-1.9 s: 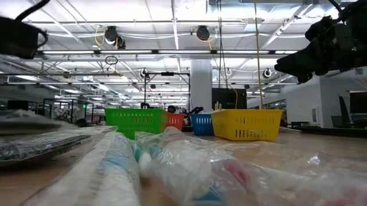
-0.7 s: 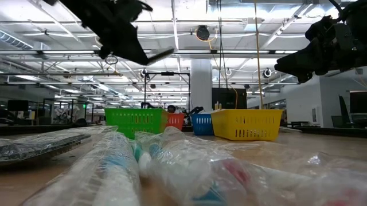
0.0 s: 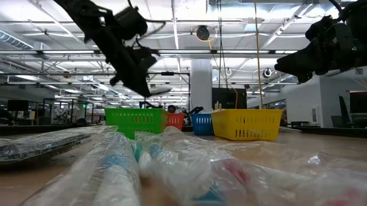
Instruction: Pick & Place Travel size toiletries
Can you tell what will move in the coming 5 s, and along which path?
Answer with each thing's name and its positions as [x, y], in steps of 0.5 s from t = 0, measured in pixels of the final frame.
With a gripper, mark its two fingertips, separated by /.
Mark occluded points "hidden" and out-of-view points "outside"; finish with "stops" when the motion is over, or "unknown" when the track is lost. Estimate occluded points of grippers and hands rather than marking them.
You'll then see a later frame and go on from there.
black comb in clear wrapper: [157, 92] [159, 109] [159, 112] stops
black oval comb in clear wrapper: [41, 146] [41, 146] [41, 146] [41, 146] [41, 146] [41, 146] [41, 146] [41, 147] [38, 148] [49, 138] [117, 82]
wrapped blue and white toothbrush: [110, 167] [110, 167] [110, 167] [110, 167] [110, 167] [110, 167] [110, 167] [109, 167] [98, 168] [89, 169] [89, 169]
robot's left gripper: [152, 98]/[152, 98] [157, 116]/[157, 116] [156, 116]/[159, 116] [158, 91]/[165, 88] [142, 40]/[140, 23] [89, 84]/[81, 65] [112, 124]/[101, 114] [115, 133]/[104, 127] [107, 135]/[101, 132] [110, 128]/[110, 128] [150, 44]/[150, 44]

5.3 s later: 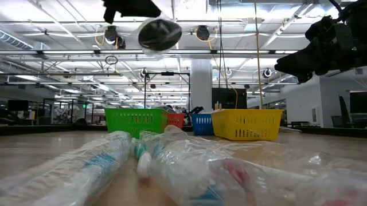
black oval comb in clear wrapper: [159, 35] [165, 73] [167, 110] stops
robot's left gripper: [162, 15]/[162, 15] [167, 57]/[167, 57] [170, 102]/[170, 102] [170, 105]/[170, 105] [168, 91]/[176, 91] [178, 9]/outside [157, 43]/[148, 12] [133, 113]/[149, 92] [93, 138]/[106, 132] [206, 64]/[220, 39] [217, 98]/[233, 78]

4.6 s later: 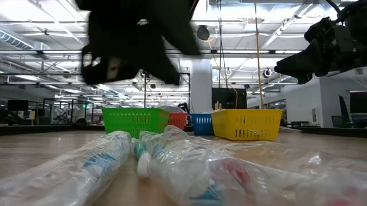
wrapped blue and white toothbrush: [89, 169] [89, 169] [40, 166] [10, 164] [10, 164] [10, 164] [6, 162] [27, 162] [86, 166] [61, 167] [24, 166]
green and white toothbrush: [142, 157] [142, 157] [86, 157] [52, 157] [52, 157] [52, 157] [42, 159] [44, 159] [64, 154] [70, 154] [78, 152]
wrapped blue and white toothbrush: [182, 167] [182, 167] [137, 166] [110, 165] [110, 165] [110, 165] [110, 165] [122, 163] [150, 158] stops
wrapped red and white toothbrush: [261, 176] [261, 176] [227, 170] [206, 166] [206, 166] [206, 166] [206, 166] [216, 164] [241, 160] stops
robot's left gripper: [183, 80]/[196, 54] [218, 129]/[235, 113] [145, 161]/[157, 154] [59, 39]/[47, 14] outside [38, 125]/outside [74, 125]/outside [44, 170]/outside [81, 159]/[39, 175] [91, 150]/outside [49, 154]/outside

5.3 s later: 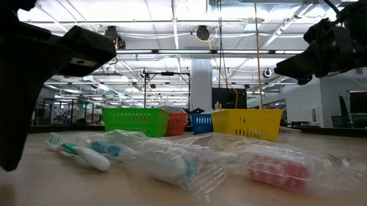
wrapped blue and white toothbrush: hidden [109, 56] [112, 28] [134, 68] [131, 91] [133, 112] [135, 119] stops
green and white toothbrush: [78, 152] [78, 152] [78, 152] [78, 152] [78, 152] [78, 152] [78, 152] [81, 152] [85, 151] [93, 132] [108, 87]
wrapped blue and white toothbrush: [150, 158] [148, 155] [148, 154] [148, 154] [148, 154] [148, 154] [148, 154] [148, 154] [149, 154] [157, 154] [175, 152]
wrapped red and white toothbrush: [241, 160] [241, 160] [241, 160] [241, 160] [241, 160] [241, 160] [241, 160] [241, 160] [241, 160] [245, 160] [255, 159]
robot's left gripper: outside [32, 146]/[21, 147] [160, 3]/[161, 1] [151, 75]/[153, 74] [143, 90]/[148, 87] [137, 94]/[150, 86] [159, 20]/outside [82, 108]/[65, 107] [66, 152]/[46, 157] [65, 155]/[51, 158] [45, 115]/[45, 115]

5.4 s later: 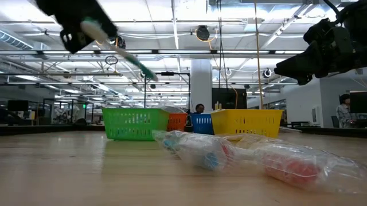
wrapped blue and white toothbrush: [135, 119] [135, 119] [131, 109] [125, 113] [126, 119] [131, 119] [132, 119] [136, 119] [139, 119] stops
green and white toothbrush: [119, 51] [129, 76] [125, 111] [121, 125] [124, 130] [130, 131] [131, 132] [134, 132] [137, 132] stops
green plastic basket: [135, 123] [135, 123] [128, 118] [123, 119] [125, 122] [131, 123] [132, 123] [136, 123] [139, 123] stops
robot's left gripper: [118, 33]/[118, 33] [139, 67]/[139, 67] [138, 123]/[138, 123] [139, 127]/[139, 127] [144, 129]/[144, 129] [158, 96]/[162, 93] [88, 101]/[94, 99] [89, 122]/[93, 123] [106, 114]/[111, 115] [135, 61]/[137, 54] [125, 134]/[129, 130]

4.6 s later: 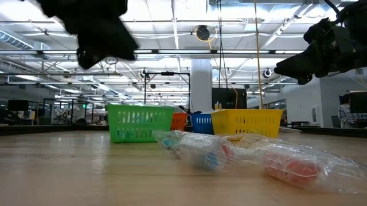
wrapped blue and white toothbrush: [190, 150] [190, 150] [190, 150] [190, 150] [190, 150] [190, 150] [190, 150] [192, 149] [195, 148] [193, 109] [179, 11]
wrapped red and white toothbrush: [264, 159] [264, 159] [264, 159] [264, 159] [264, 159] [264, 159] [264, 159] [267, 155] [271, 150] stops
robot's left gripper: [140, 57]/[142, 48] [125, 133]/[129, 130] [98, 141]/[103, 140] [118, 67]/[119, 60] [189, 80]/[189, 79] [186, 124]/[173, 131] [193, 120]/[172, 136] [190, 148]/[155, 165] [185, 161]/[176, 165] [186, 108]/[184, 107] outside

